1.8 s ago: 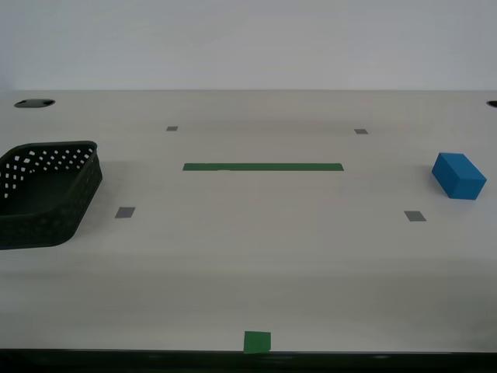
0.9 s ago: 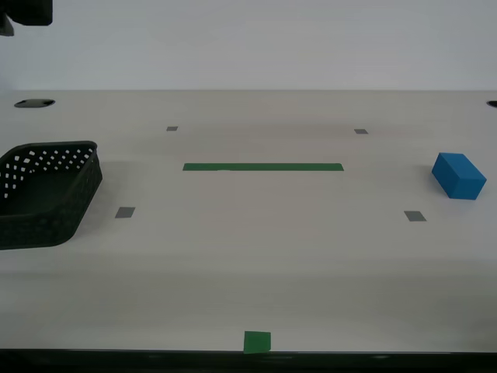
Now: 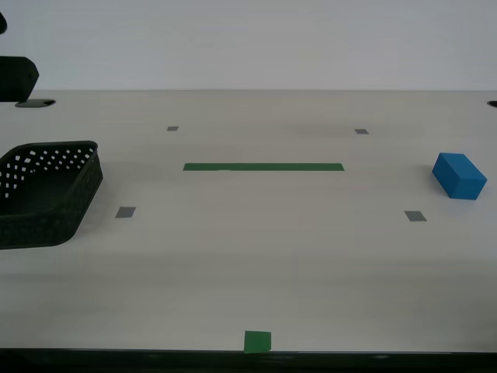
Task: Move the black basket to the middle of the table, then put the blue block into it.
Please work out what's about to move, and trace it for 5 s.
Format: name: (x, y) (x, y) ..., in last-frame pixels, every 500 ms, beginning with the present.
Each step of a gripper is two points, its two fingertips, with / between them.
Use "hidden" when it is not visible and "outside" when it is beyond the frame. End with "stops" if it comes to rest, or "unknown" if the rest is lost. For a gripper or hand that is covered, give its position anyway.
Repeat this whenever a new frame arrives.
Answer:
black perforated basket: (40, 194) (40, 194) (40, 193) (45, 183) (69, 139) (135, 95) (219, 103) (261, 121) (270, 133) (279, 146) (283, 152)
left gripper: outside outside outside (5, 187)/(12, 186) (28, 142)/(34, 140) (99, 102)/(104, 100) (185, 108)/(190, 106) (215, 99)/(225, 98) (205, 70)/(222, 68) (195, 41)/(220, 39) (170, 30)/(199, 30)

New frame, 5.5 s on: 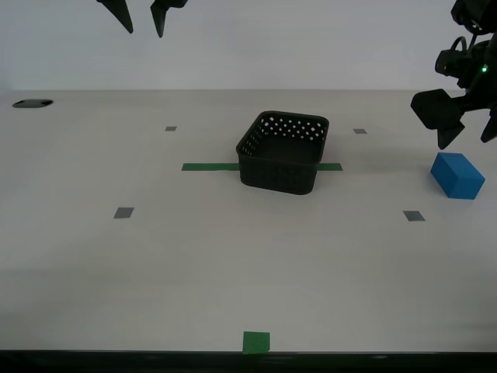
blue block: (459, 176) (459, 176) (459, 176) (461, 178) (387, 145) (313, 113) (296, 123) (291, 144) (290, 148) stops
left gripper: (132, 33)/(161, 37) (129, 33)/(158, 38) (126, 36)/(155, 40) (126, 37)/(155, 41) (126, 37)/(155, 41) (127, 37)/(156, 40) (127, 52)/(156, 56) (128, 72)/(156, 76) stops
right gripper: (441, 149)/(482, 142) (436, 173)/(474, 169) (433, 172)/(471, 168) (441, 175)/(468, 167) (370, 142)/(397, 137) (298, 110)/(326, 106) (287, 96)/(316, 92) (289, 88)/(321, 82) stops

